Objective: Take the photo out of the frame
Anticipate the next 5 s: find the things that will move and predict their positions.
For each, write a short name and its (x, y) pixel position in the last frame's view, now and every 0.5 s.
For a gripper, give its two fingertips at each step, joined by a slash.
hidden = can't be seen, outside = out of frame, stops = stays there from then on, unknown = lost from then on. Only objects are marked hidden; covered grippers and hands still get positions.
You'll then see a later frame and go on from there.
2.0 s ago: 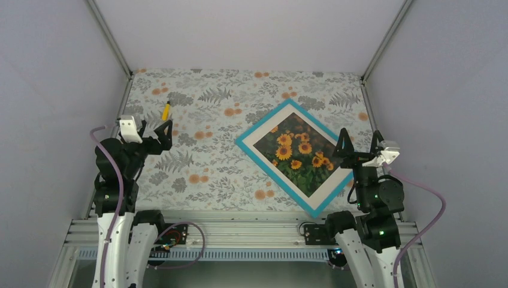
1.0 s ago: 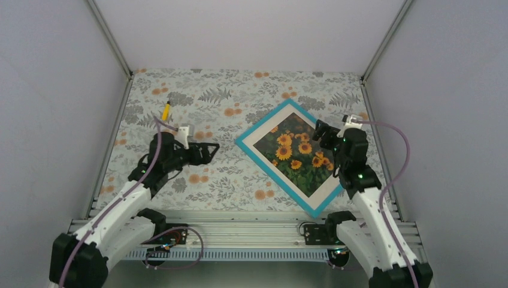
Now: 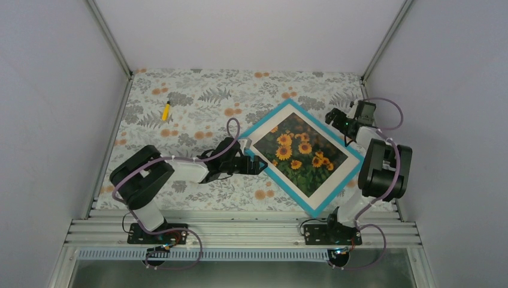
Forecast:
blue picture frame with sunflower photo: (301, 152) (296, 148) (291, 142) (272, 139) (260, 143) stops
robot's left gripper: (250, 165)/(267, 165) (256, 160)/(272, 159) (244, 147)/(260, 144) (225, 130)/(244, 127) (220, 126)/(240, 123) (209, 138)/(230, 136) (209, 161)/(224, 161) (213, 170)/(225, 171) (218, 173)/(226, 174) (218, 170)/(223, 171) (217, 160)/(222, 161)
robot's right gripper: (327, 115)/(344, 126) (321, 121)/(337, 131) (309, 123)/(326, 130) (290, 132)/(307, 136) (282, 144)/(299, 147) (280, 142)/(299, 142) (264, 155)/(283, 149) (251, 171)/(271, 161) (246, 180)/(266, 167) (242, 186)/(261, 171) (235, 197)/(251, 177)

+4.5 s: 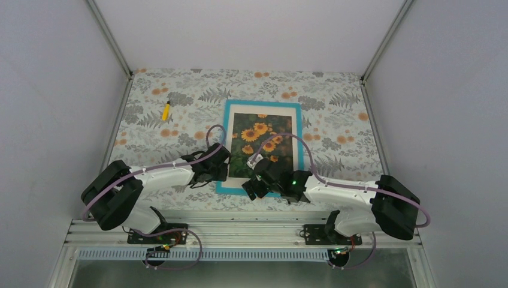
blue picture frame with sunflower photo: (262, 145) (260, 142) (257, 138) (256, 137) (257, 138) (258, 136) (254, 130) (231, 116) (231, 102) (250, 109) (265, 118)
robot's left gripper: (219, 170)/(223, 171) (217, 160)/(222, 161) (210, 156)/(215, 157) (210, 158)/(215, 159) (211, 158)/(215, 158) (209, 148)/(215, 149) (187, 133)/(204, 131) (165, 137)/(186, 131) (164, 139)/(186, 133) (184, 143)/(205, 137) (203, 156)/(221, 149)
robot's right gripper: (243, 186)/(262, 171) (235, 197)/(251, 177) (240, 194)/(252, 175) (246, 183)/(255, 169) (250, 178)/(253, 171) (250, 172)/(251, 169) (249, 165)/(250, 162) (236, 150)/(239, 147) (251, 135)/(255, 133) (265, 134)/(269, 132) (280, 141)/(282, 142)

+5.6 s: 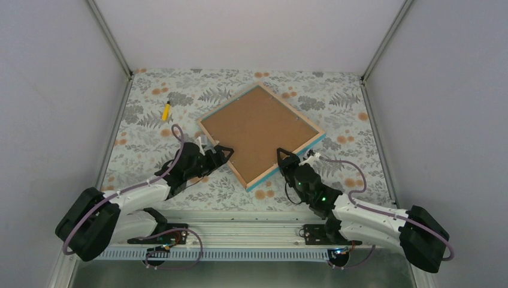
blue picture frame with sunflower photo: (260, 130) (253, 136) (252, 139) (249, 141) (247, 142) (246, 143) (247, 143) (244, 145) stops
robot's left gripper: (221, 160)/(233, 151) (226, 162)/(232, 153) (227, 163)/(231, 156) (223, 167)/(228, 159) (222, 169)/(226, 161) (219, 172)/(226, 164) (215, 165)/(227, 158) (207, 158)/(224, 152) (197, 154)/(218, 148) (167, 123)/(190, 115) (154, 112)/(173, 108)
robot's right gripper: (279, 150)/(279, 152) (275, 156)/(276, 161) (276, 160)/(285, 176) (274, 154)/(293, 165) (283, 130)/(304, 134) (277, 135)/(297, 137) (275, 147)/(294, 148) (270, 161)/(289, 161) (271, 160)/(290, 160) (276, 155)/(295, 154) (280, 153)/(300, 153)

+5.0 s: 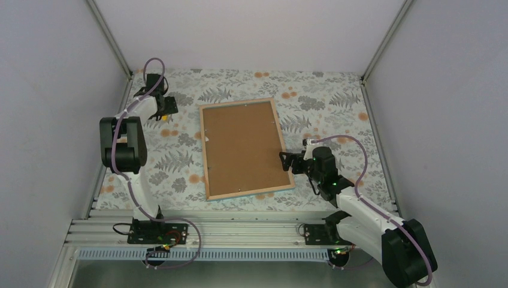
blue picture frame with sunflower photo: (243, 146) (243, 146) (243, 146) (243, 146) (242, 146) (235, 146) stops
yellow-handled screwdriver: (167, 109) (167, 109) (170, 108) (179, 110) (205, 122) (222, 127) (236, 133) (253, 141) (261, 147) (263, 148) (268, 148)
robot's left gripper: (154, 113)/(173, 108) (162, 112)/(171, 111) (166, 114)/(169, 113) (182, 110)/(185, 109) (207, 126)/(210, 126) (221, 132)/(223, 132) (231, 136)/(233, 136) (251, 146)/(253, 146) (260, 151)/(261, 152) (262, 152)/(264, 153) (259, 148)/(274, 160)
robot's right gripper: (280, 153)/(300, 153) (281, 152)/(301, 152) (280, 154)/(300, 154) (274, 159)/(293, 159) (269, 166)/(288, 166) (258, 173)/(276, 171) (250, 165)/(264, 161) (255, 147)/(260, 142) (259, 138)/(260, 136) (262, 138)/(262, 138) (267, 140)/(268, 140)

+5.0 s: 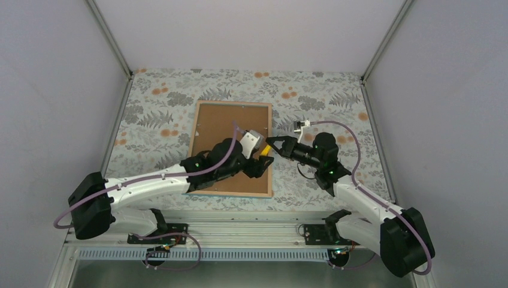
yellow-handled screwdriver: (268, 148) (270, 150) (270, 151) (267, 151) (253, 148) (248, 151) (249, 159) (251, 167) (254, 171) stops
robot's left gripper: (259, 149)/(273, 159) (255, 145)/(270, 157) (263, 147)/(272, 156) (267, 151)/(270, 153) (249, 149)/(252, 151) (245, 152)/(248, 154) (246, 161)/(248, 164) (247, 168)/(249, 170) (251, 173)/(253, 176) stops
robot's right gripper: (267, 139)/(267, 140) (270, 141)/(271, 142) (269, 143)/(269, 144) (268, 143)/(269, 144) (270, 135)/(276, 137) (274, 142)/(279, 143) (268, 153)/(272, 153) stops

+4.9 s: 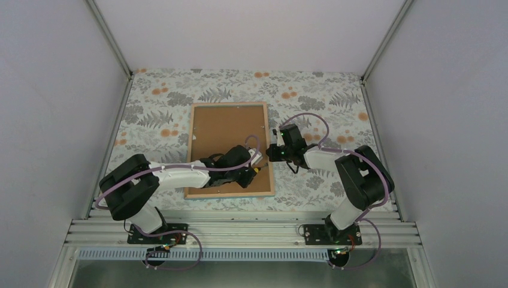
yellow-handled screwdriver: (256, 170) (256, 170) (253, 167) (255, 168) (257, 169) (258, 170) (259, 169) (254, 164) (249, 158) (245, 151) (246, 141)
robot's left gripper: (252, 171)/(255, 173) (251, 170)/(254, 172) (247, 165)/(250, 167) (252, 171)/(255, 173) (254, 171)/(257, 174) (255, 172)/(258, 174) (255, 171)/(258, 173) (250, 165)/(253, 167) (245, 161)/(248, 162) (240, 152)/(243, 153) (240, 138)/(243, 139)
robot's right gripper: (267, 152)/(268, 152) (267, 152)/(268, 152) (267, 152)/(268, 152) (267, 152)/(268, 152) (267, 153)/(270, 153) (267, 156)/(269, 156) (267, 156)/(269, 156) (267, 157)/(268, 157) (267, 158)/(269, 158) (268, 162)/(273, 161) (266, 145)/(271, 145)

